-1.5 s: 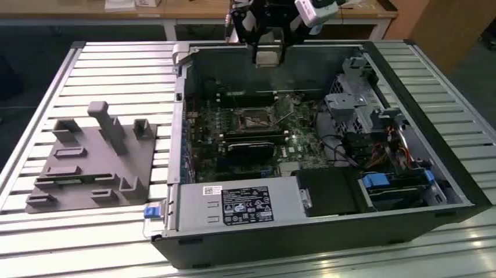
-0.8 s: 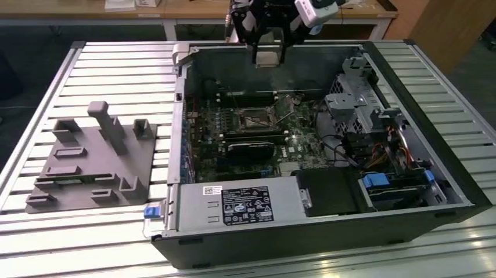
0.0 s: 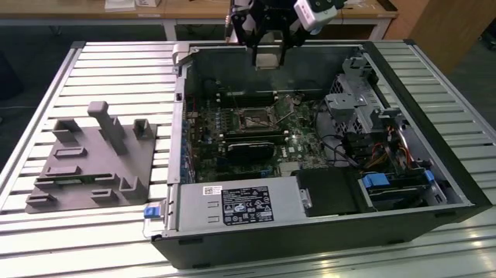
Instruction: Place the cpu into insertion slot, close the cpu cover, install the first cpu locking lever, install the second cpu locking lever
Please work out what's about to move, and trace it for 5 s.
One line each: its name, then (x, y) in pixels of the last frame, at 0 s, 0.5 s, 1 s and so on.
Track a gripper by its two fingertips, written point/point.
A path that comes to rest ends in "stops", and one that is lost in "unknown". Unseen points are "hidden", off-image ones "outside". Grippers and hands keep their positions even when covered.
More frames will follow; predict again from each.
silver CPU chip: (267, 61) (267, 62) (267, 63) (267, 64) (267, 64) (267, 65) (266, 66) (266, 67) (266, 68) (266, 70) (265, 73)
gripper: (278, 69)/(256, 70) (278, 71)/(256, 71) (278, 71)/(256, 72) (278, 72)/(256, 72) (278, 72)/(256, 73) (278, 73)/(256, 73) (278, 74)/(256, 74) (278, 74)/(256, 75) (277, 76)/(255, 76) (277, 78)/(255, 78) (276, 81)/(255, 81)

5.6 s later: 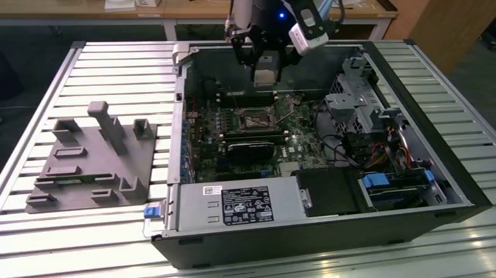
silver CPU chip: (264, 77) (264, 80) (263, 83) (263, 87) (262, 90) (261, 92) (261, 94) (260, 97) stops
gripper: (275, 85)/(254, 85) (275, 88)/(254, 89) (274, 91)/(253, 92) (273, 94)/(253, 95) (273, 96)/(253, 96) (272, 97)/(252, 97) (271, 99)/(252, 100) (271, 102)/(251, 103) stops

